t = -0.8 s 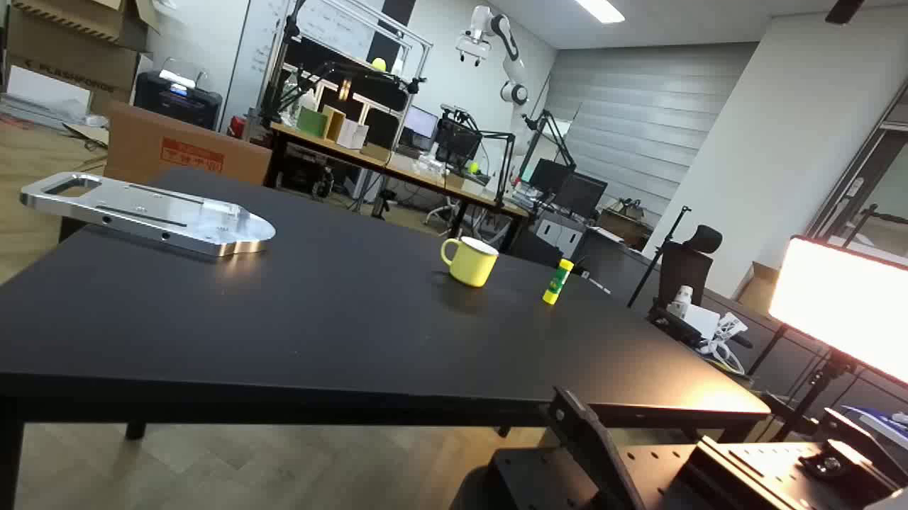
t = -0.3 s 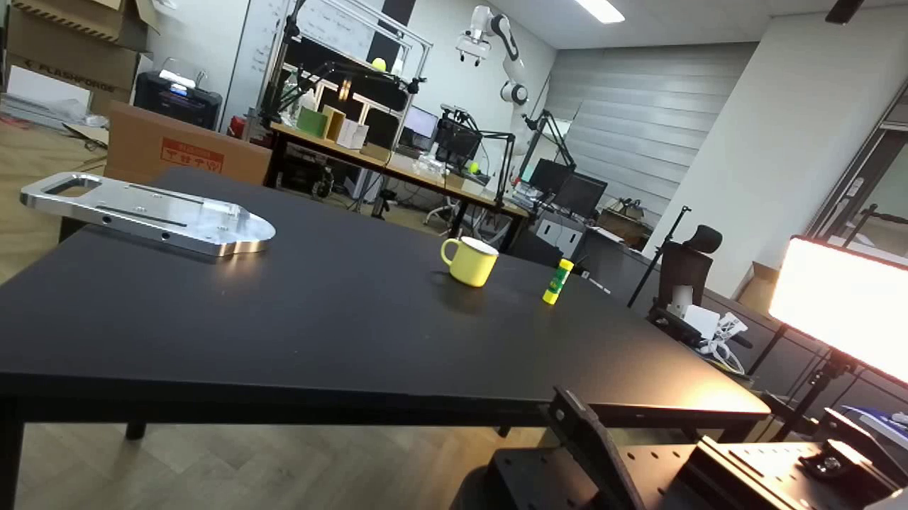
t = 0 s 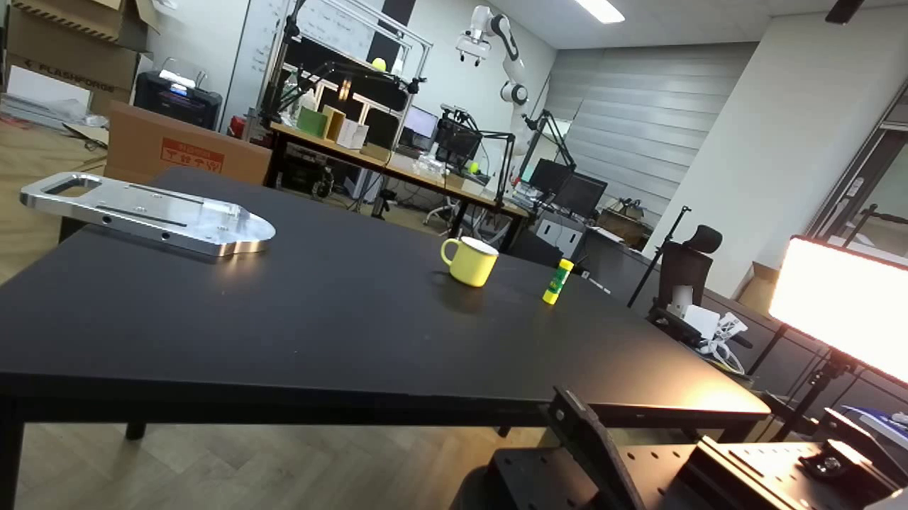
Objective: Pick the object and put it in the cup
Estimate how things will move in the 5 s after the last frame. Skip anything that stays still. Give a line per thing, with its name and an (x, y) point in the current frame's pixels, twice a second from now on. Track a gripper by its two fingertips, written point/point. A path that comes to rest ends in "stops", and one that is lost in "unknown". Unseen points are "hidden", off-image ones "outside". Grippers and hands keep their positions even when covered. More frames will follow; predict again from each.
gripper: (834, 19)/outside (773, 59)/(753, 38) (696, 124)/(677, 108) (667, 141)/(639, 125) (663, 142)/(634, 127) (644, 145)/(616, 131) (596, 204)/(569, 192) (591, 241)/(563, 231) (587, 259)/(559, 248) (581, 266)/(553, 257) (572, 277)/(552, 270)

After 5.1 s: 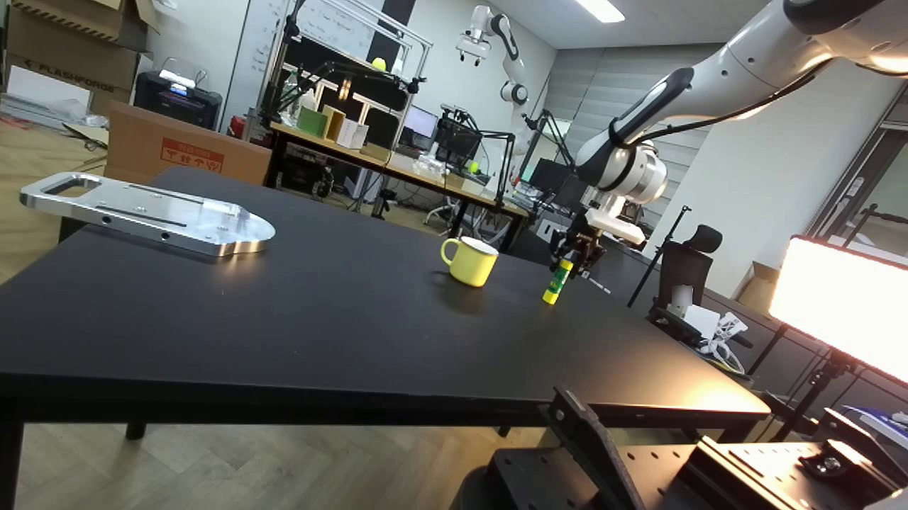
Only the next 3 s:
green and yellow glue stick: (558, 282) (561, 243) (552, 198) (524, 170) (505, 199) (497, 227) (497, 245)
gripper: (571, 277)/(553, 271) (568, 257)/(558, 254) (567, 179)/(557, 174) (529, 159)/(519, 153) (513, 190)/(502, 186) (504, 218)/(494, 215) (506, 237)/(495, 235)

